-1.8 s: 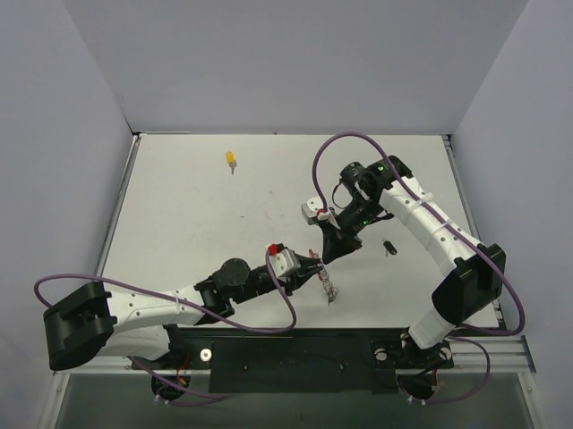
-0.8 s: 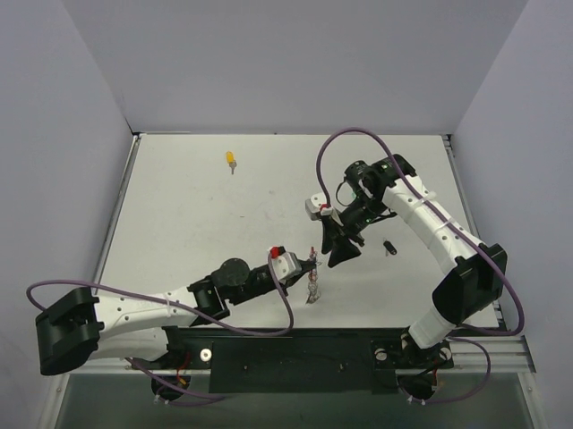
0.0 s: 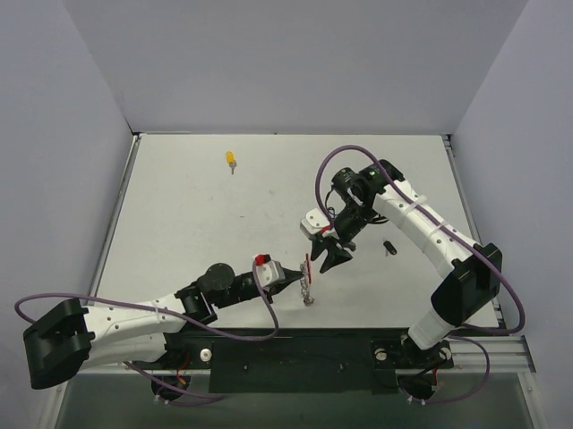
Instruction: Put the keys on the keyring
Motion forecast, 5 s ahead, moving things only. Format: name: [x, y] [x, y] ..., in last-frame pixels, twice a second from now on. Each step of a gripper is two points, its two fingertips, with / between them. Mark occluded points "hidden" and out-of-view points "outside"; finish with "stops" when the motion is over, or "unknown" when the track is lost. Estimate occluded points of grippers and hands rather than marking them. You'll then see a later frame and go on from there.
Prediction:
keyring bundle with red tag and blue key: [306, 280] [303, 274] [307, 268] [307, 274] [310, 275] [315, 272] [319, 273] [319, 273] [318, 275] stops
robot's left gripper: [303, 274]/[303, 274] [301, 259]/[301, 259] [304, 257]/[304, 257] [304, 257]/[304, 257] [305, 258]/[305, 258] [290, 251]/[300, 270] [304, 259]/[310, 272] [310, 259]/[314, 267] [305, 251]/[309, 261] [311, 261]/[315, 270] [313, 261]/[316, 269]
robot's right gripper: [320, 271]/[312, 261] [322, 273]/[315, 261] [314, 265]/[310, 254] [310, 263]/[308, 258] [309, 261]/[308, 259] [319, 262]/[318, 260] [322, 265]/[321, 262] stops

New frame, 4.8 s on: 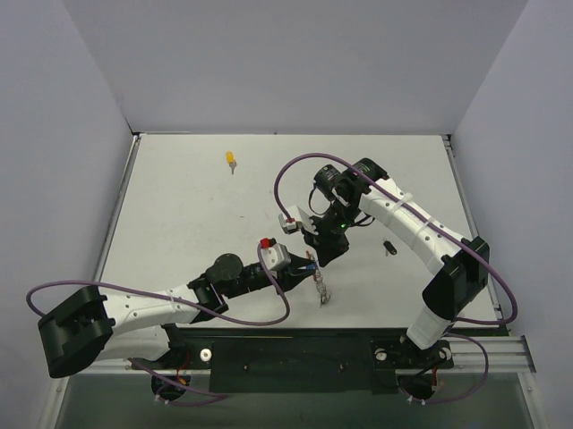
keyring bundle with red tag and blue key: [318, 278] [316, 278] [316, 279] [317, 280] [317, 280] [317, 280] [317, 279] [304, 280] [298, 274] stops
robot's left gripper: [312, 262]/[316, 270] [314, 261]/[317, 268] [317, 263]/[318, 265] [318, 264]/[318, 264] [317, 263]/[318, 264] [317, 263]/[318, 265] [318, 264]/[318, 264] [303, 266]/[303, 266] [298, 261]/[298, 261] stops
robot's right gripper: [321, 266]/[320, 264] [321, 266]/[320, 264] [322, 268]/[321, 265] [322, 268]/[321, 266] [322, 268]/[321, 266] [322, 268]/[321, 266] [323, 269]/[321, 265] [328, 263]/[323, 250] [325, 269]/[316, 254] [328, 266]/[320, 252] [328, 266]/[321, 253]

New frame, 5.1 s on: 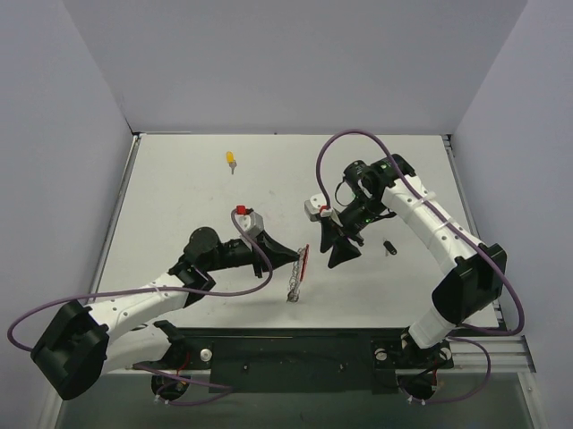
keyring bundle with red tag and blue key: [298, 273] [297, 270] [292, 264] [290, 255] [293, 256] [297, 258] [302, 259] [300, 260] [300, 261] [300, 263] [305, 267]
robot's left gripper: [298, 256]/[298, 256] [291, 255]/[291, 255] [294, 242]/[294, 242] [294, 240]/[294, 240] [295, 242]/[295, 242] [297, 243]/[297, 243] stops
robot's right gripper: [329, 266]/[321, 253] [317, 257]/[315, 246] [302, 242]/[303, 233] [299, 245]/[299, 240] [303, 240]/[303, 233] [301, 243]/[301, 236] [300, 245]/[300, 239] [299, 246]/[299, 243] [300, 248]/[299, 244] [300, 249]/[300, 247] [304, 251]/[304, 249]

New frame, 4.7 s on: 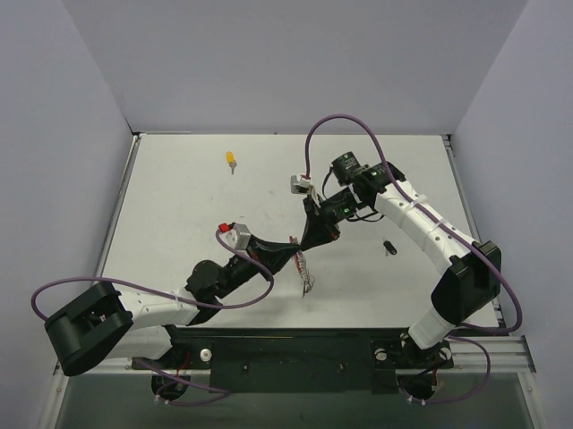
keyring bundle with red tag and blue key: [301, 265] [309, 270] [324, 267] [327, 272] [328, 274] [327, 275] [327, 275] [326, 274] [322, 277] [319, 274] [305, 268]
robot's left gripper: [298, 245]/[298, 245] [284, 241]/[291, 251] [301, 263]/[307, 275] [311, 256]/[317, 268] [317, 255]/[321, 262] [321, 257]/[324, 263] [322, 259]/[325, 263] [325, 260]/[325, 260] [326, 260]/[326, 260] [315, 259]/[315, 259] [303, 252]/[303, 252]
robot's right gripper: [301, 249]/[301, 247] [315, 260]/[314, 258] [328, 260]/[328, 257] [329, 263]/[328, 260] [328, 263]/[327, 261] [327, 263]/[326, 261] [328, 263]/[327, 261] [330, 264]/[329, 262] [329, 264]/[329, 262] [328, 265]/[325, 253] [325, 269]/[319, 257]

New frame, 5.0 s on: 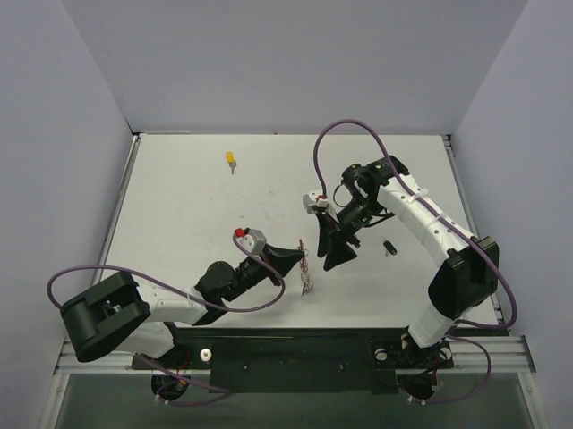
keyring bundle with red tag and blue key: [304, 267] [306, 269] [300, 253] [301, 255] [301, 256] [310, 258] [320, 259] stops
robot's left gripper: [303, 252]/[303, 252] [305, 254]/[305, 254] [300, 240]/[300, 240] [300, 239]/[300, 239] [300, 239]/[300, 239] [300, 241]/[300, 241] [285, 244]/[293, 259] [304, 248]/[312, 263] [310, 237]/[317, 247] [314, 236]/[319, 243] [316, 237]/[320, 243]
robot's right gripper: [324, 268]/[318, 257] [320, 247]/[320, 238] [313, 247]/[309, 230] [306, 249]/[303, 240] [304, 247]/[302, 242] [304, 247]/[304, 244] [324, 246]/[323, 244] [330, 237]/[329, 235] [327, 240]/[326, 238] [323, 242]/[323, 239] [323, 242]/[322, 240]

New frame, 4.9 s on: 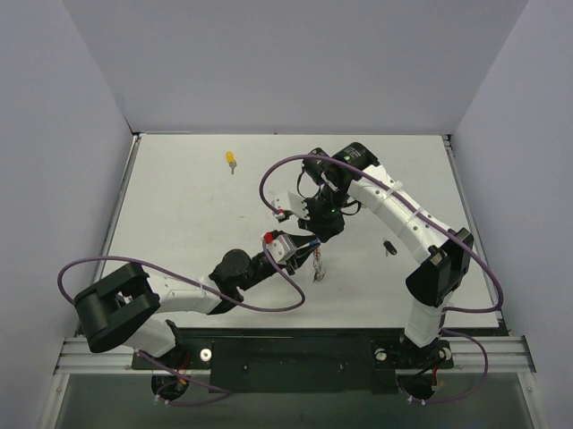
robot's left gripper: [316, 237]/[320, 243] [315, 235]/[318, 241] [317, 239]/[317, 240] [317, 240]/[318, 242] [318, 241]/[318, 241] [307, 239]/[307, 239] [308, 239]/[308, 239] [315, 242]/[315, 242] stops
robot's right gripper: [323, 242]/[322, 239] [322, 243]/[321, 240] [322, 243]/[321, 241] [322, 243]/[321, 241] [323, 244]/[321, 240] [330, 246]/[326, 234] [325, 254]/[319, 242] [327, 251]/[323, 241] [328, 249]/[323, 238] [323, 249]/[319, 241] [320, 249]/[318, 244]

